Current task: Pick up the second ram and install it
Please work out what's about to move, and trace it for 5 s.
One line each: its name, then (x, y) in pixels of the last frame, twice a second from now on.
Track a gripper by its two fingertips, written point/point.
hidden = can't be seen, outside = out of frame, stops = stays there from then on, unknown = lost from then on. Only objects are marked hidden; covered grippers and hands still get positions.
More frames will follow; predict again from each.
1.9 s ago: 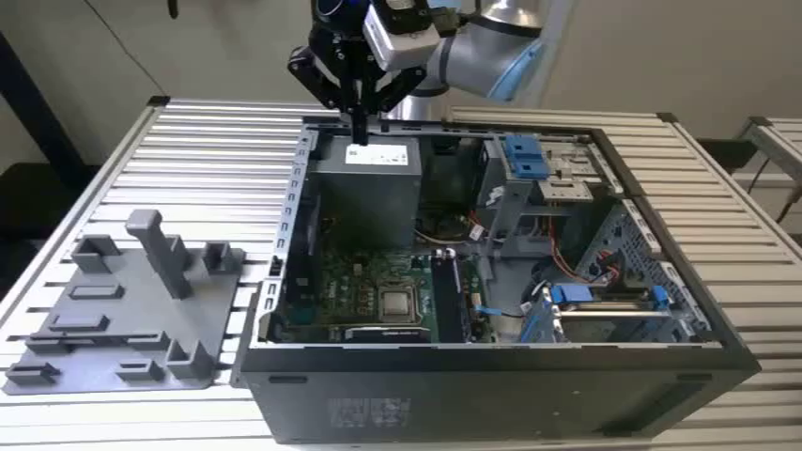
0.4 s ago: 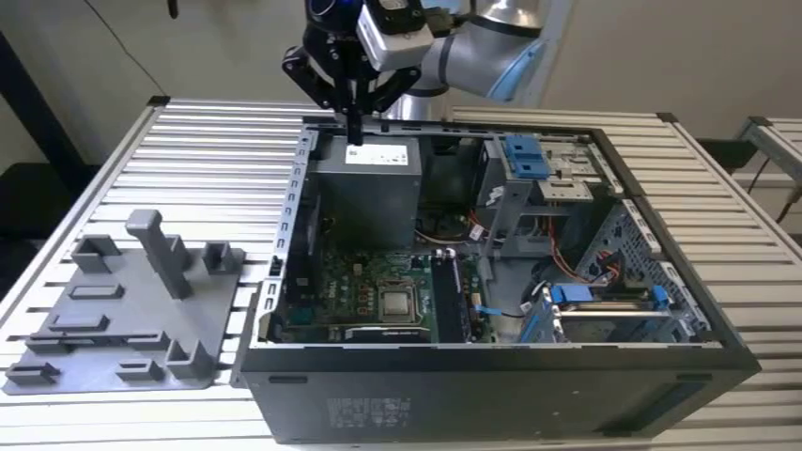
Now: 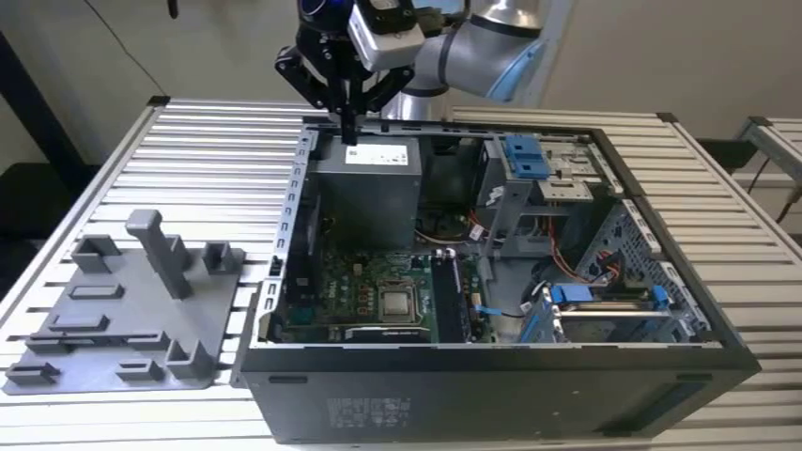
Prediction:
gripper: (349, 139)/(348, 139) (340, 139)/(340, 139) (330, 139)/(330, 139) (321, 139)/(321, 139) (312, 139)/(311, 139) (300, 139)/(300, 139) (285, 139)/(284, 139) (269, 140)/(269, 140) (253, 141)/(253, 141) (239, 141)/(238, 141) (225, 141)/(224, 141)

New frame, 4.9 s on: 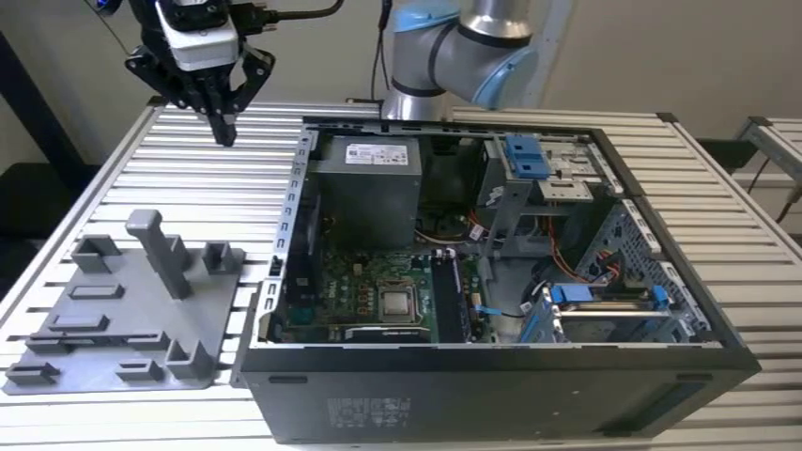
gripper: (228, 141)/(227, 141) (211, 141)/(211, 141) (196, 141)/(195, 141) (179, 141)/(178, 141) (163, 142)/(163, 142) (152, 142)/(151, 142) (141, 142)/(140, 142) (122, 143)/(122, 143) (100, 143)/(100, 143) (86, 144)/(86, 144) (82, 145)/(81, 145)

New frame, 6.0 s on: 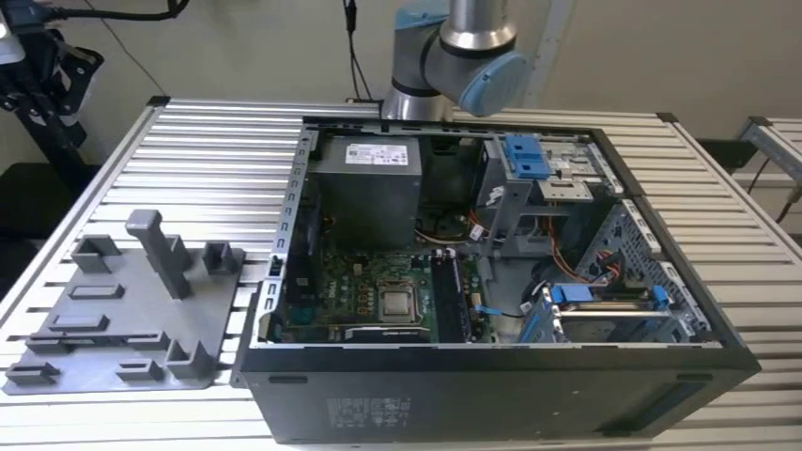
gripper: (70, 145)/(69, 145) (68, 147)/(67, 147) (63, 155)/(62, 155) (56, 163)/(56, 163) (49, 172)/(49, 172) (43, 181)/(43, 181) (36, 188)/(35, 188) (27, 196)/(27, 196) (18, 204)/(17, 204) stops

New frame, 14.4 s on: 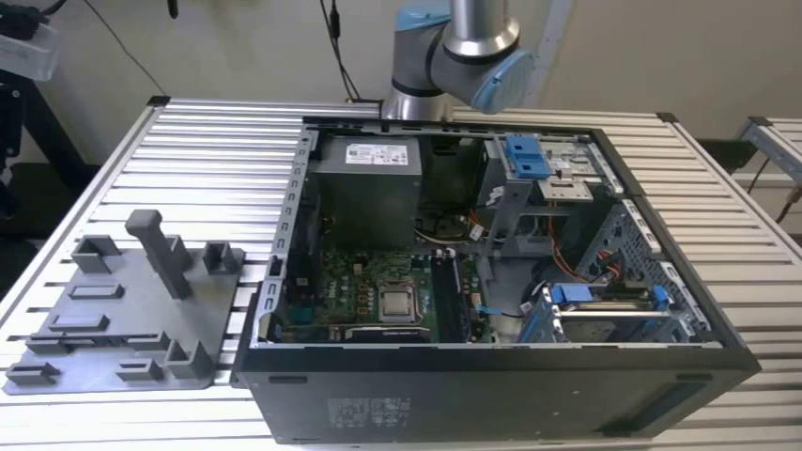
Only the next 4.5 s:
gripper: (2, 217)/(2, 218) (4, 220)/(3, 220) (5, 222)/(5, 223) (6, 225)/(6, 225) (7, 226)/(6, 227) (7, 226)/(6, 227) (7, 226)/(6, 227) (7, 226)/(6, 227) (13, 218)/outside (16, 213)/outside

